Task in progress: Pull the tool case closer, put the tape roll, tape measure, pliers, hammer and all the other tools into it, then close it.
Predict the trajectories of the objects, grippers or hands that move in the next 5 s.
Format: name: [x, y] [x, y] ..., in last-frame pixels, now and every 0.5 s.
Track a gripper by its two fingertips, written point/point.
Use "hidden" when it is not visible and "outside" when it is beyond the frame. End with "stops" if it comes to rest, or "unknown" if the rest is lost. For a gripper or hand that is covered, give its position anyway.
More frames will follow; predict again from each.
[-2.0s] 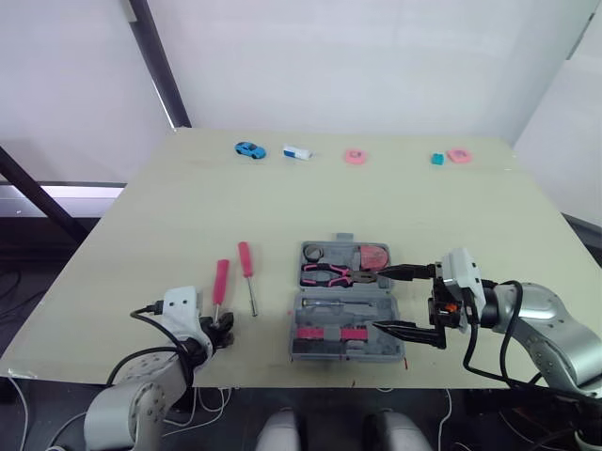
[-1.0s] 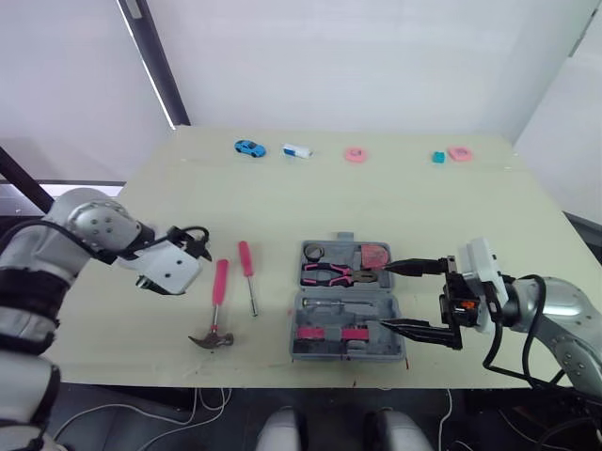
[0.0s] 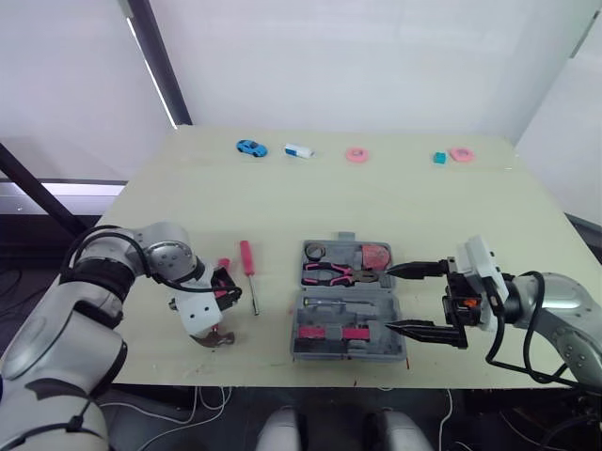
pink-handled hammer: [217, 305] [212, 306] [191, 318] [182, 342] [191, 343] [208, 323] [208, 323] [208, 323] [203, 315] [198, 305] [255, 300]
left gripper: [213, 299]/[231, 299] [208, 303]/[221, 303] [195, 315]/[204, 314] [193, 327]/[198, 331] [196, 318]/[203, 319] [212, 300]/[219, 300] [202, 301]/[229, 297] [212, 291]/[229, 288] [218, 280]/[229, 280] [222, 270]/[229, 273] [288, 278]/[292, 284]
right gripper: [386, 272]/[384, 325] [392, 270]/[390, 320] [391, 269]/[389, 319] [391, 269]/[389, 319] [391, 270]/[388, 319] [389, 270]/[386, 319] [391, 271]/[386, 321] [392, 272]/[388, 321] [390, 267]/[386, 318] [387, 262]/[383, 313] [417, 271]/[411, 320]

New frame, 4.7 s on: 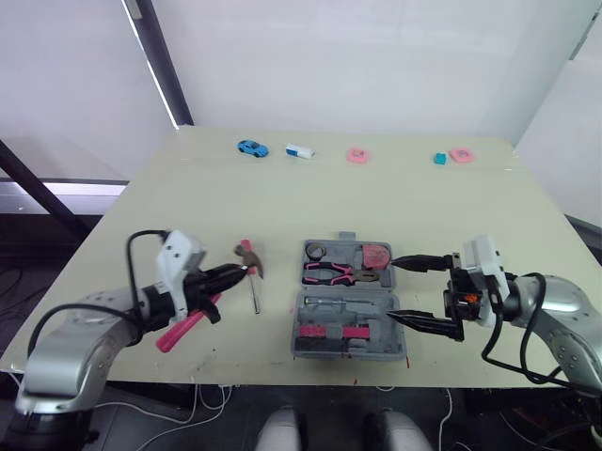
pink-handled hammer: [213, 297] [283, 302] [341, 307] [343, 312] [343, 317] stops
left gripper: [242, 266]/[247, 271] [318, 287]/[322, 293] [381, 306]/[383, 313] [381, 311]/[382, 319] [379, 303]/[380, 319] [366, 297]/[369, 311] [352, 292]/[355, 302] [337, 288]/[341, 293] [250, 294]/[260, 297] [186, 335]/[217, 339] [205, 293]/[241, 294]
right gripper: [389, 262]/[386, 313] [436, 277]/[428, 325] [477, 288]/[465, 335] [488, 290]/[476, 336] [490, 291]/[477, 336] [478, 284]/[464, 327] [464, 274]/[448, 315] [449, 265]/[432, 304] [438, 256]/[413, 283] [482, 296]/[457, 322] [446, 276]/[426, 310]

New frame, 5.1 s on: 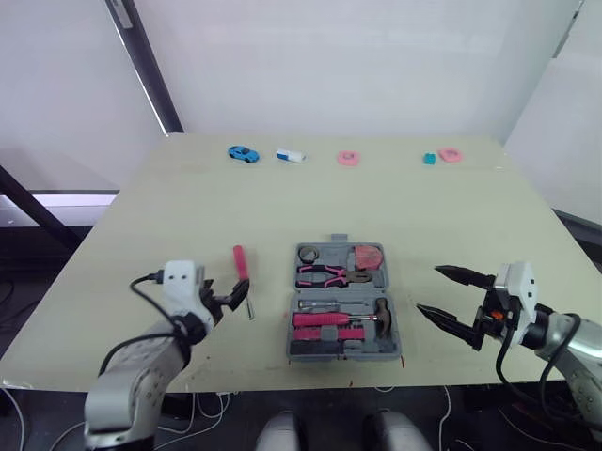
pink-handled screwdriver: [245, 275] [245, 275] [240, 283] [239, 314] [239, 326] [239, 326] [239, 326] [239, 326] [231, 315] [228, 315] [226, 314]
left gripper: [213, 280]/[248, 280] [232, 264]/[264, 262] [237, 279]/[245, 278] [233, 305]/[252, 304] [218, 302]/[238, 315] [206, 285]/[225, 312] [235, 290]/[266, 285] [242, 303]/[258, 305] [223, 303]/[233, 301] [224, 303]/[233, 304] [226, 303]/[236, 305]
right gripper: [435, 268]/[416, 304] [404, 258]/[393, 303] [399, 257]/[388, 303] [396, 270]/[388, 318] [392, 277]/[386, 329] [389, 280]/[384, 334] [389, 278]/[383, 332] [390, 275]/[384, 329] stops

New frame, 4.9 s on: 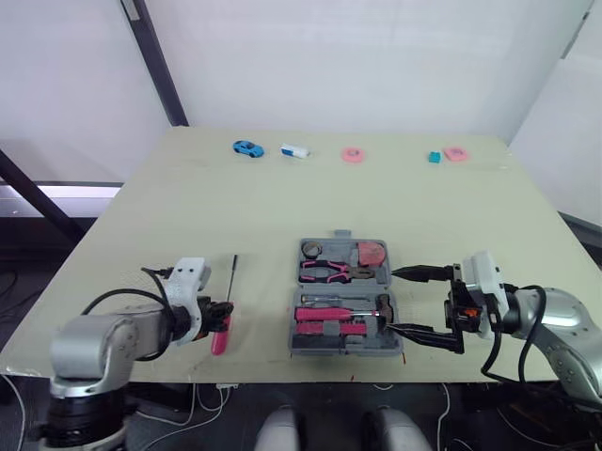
pink-handled screwdriver: [225, 315] [231, 313] [238, 311] [240, 310] [265, 309] [309, 318] [337, 333] [338, 341] [341, 339] [341, 343] [340, 346]
left gripper: [226, 303]/[233, 306] [228, 301]/[245, 302] [230, 298]/[257, 297] [234, 299]/[252, 298] [265, 300]/[274, 306] [312, 310]/[317, 323] [341, 326]/[343, 340] [344, 333]/[347, 348] [348, 333]/[351, 347] [347, 324]/[350, 341] [346, 321]/[349, 338]
right gripper: [390, 272]/[386, 325] [393, 273]/[390, 325] [396, 274]/[393, 326] [398, 274]/[395, 325] [400, 273]/[397, 324] [425, 285]/[420, 335] [454, 299]/[449, 350] [463, 300]/[459, 353] stops

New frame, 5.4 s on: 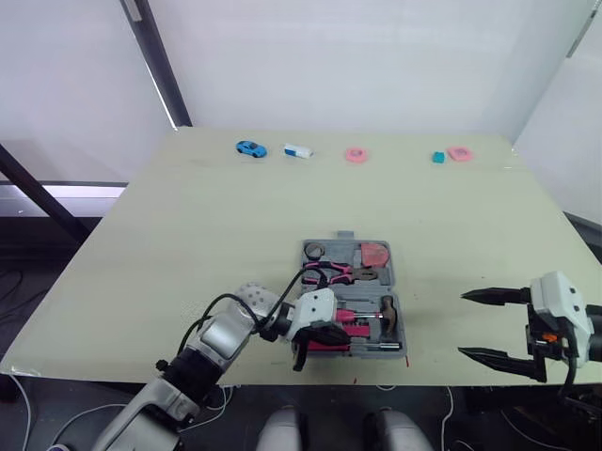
pink-handled hammer: [342, 318] [342, 318] [342, 318] [342, 318] [342, 318] [342, 318] [341, 319] [340, 324] [340, 329] [342, 333] [343, 337]
pink-handled screwdriver: [340, 346] [338, 346] [338, 346] [338, 346] [338, 346] [338, 346] [336, 348] [335, 354] [336, 360] [337, 366] [338, 372]
grey tool case: [346, 302] [346, 302] [346, 302] [346, 302] [346, 302] [346, 302] [344, 303] [342, 307] [343, 312] [344, 316] [346, 321]
black tape roll: [312, 252] [312, 252] [312, 252] [312, 252] [312, 252] [312, 252] [310, 253] [307, 257] [307, 260] [308, 263] [308, 267]
pink tape measure: [373, 256] [373, 256] [373, 256] [373, 256] [373, 256] [373, 256] [370, 257] [368, 260] [369, 263] [370, 267] [371, 270]
pink and black pliers: [337, 275] [337, 275] [337, 275] [337, 275] [337, 275] [337, 275] [334, 276] [331, 280] [332, 284] [333, 288] [334, 292]
clear tester screwdriver: [334, 303] [334, 303] [334, 303] [334, 303] [334, 303] [334, 303] [332, 303] [330, 308] [330, 313] [331, 317] [332, 321]
left gripper: [347, 336]/[350, 341] [340, 319]/[343, 325] [259, 281]/[271, 290] [203, 308]/[230, 326] [253, 288]/[262, 298] [285, 288]/[288, 292] [297, 289]/[300, 293] [296, 294]/[299, 297] [296, 298]/[299, 301] [297, 302]/[300, 305] [298, 307]/[301, 309]
right gripper: [461, 296]/[457, 349] [427, 279]/[412, 322] [431, 262]/[404, 287] [496, 303]/[467, 328] [430, 283]/[420, 296] [398, 288]/[397, 290] [385, 290]/[383, 292] [385, 294]/[383, 297] [386, 298]/[384, 301] [387, 302]/[385, 305] [389, 307]/[387, 309]

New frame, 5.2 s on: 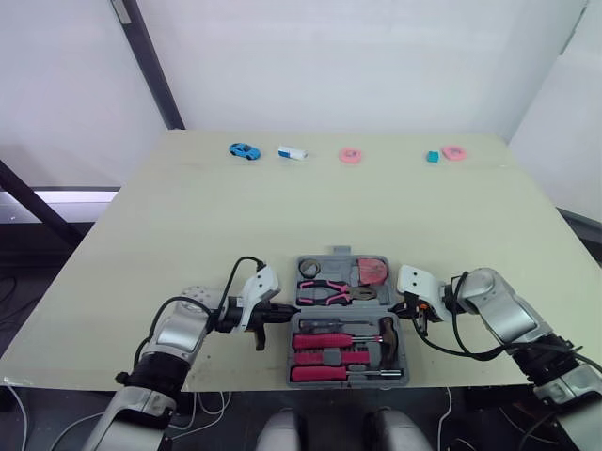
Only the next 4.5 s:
grey tool case: [346, 322] [346, 322] [346, 322] [346, 322] [346, 322] [346, 322] [346, 322] [344, 318] [343, 323] [345, 340]
left gripper: [298, 308]/[301, 311] [298, 309]/[300, 312] [277, 311]/[282, 320] [226, 310]/[244, 337] [269, 301]/[277, 319] [316, 330]/[317, 335] [317, 345]/[319, 350] [318, 344]/[319, 350] [303, 330]/[306, 335] [267, 296]/[271, 300]
right gripper: [389, 308]/[388, 311] [389, 308]/[387, 311] [413, 300]/[408, 311] [472, 289]/[457, 324] [435, 274]/[420, 302] [403, 277]/[388, 291] [387, 278]/[371, 292] [382, 276]/[369, 286] [383, 277]/[372, 290] [392, 280]/[381, 310]

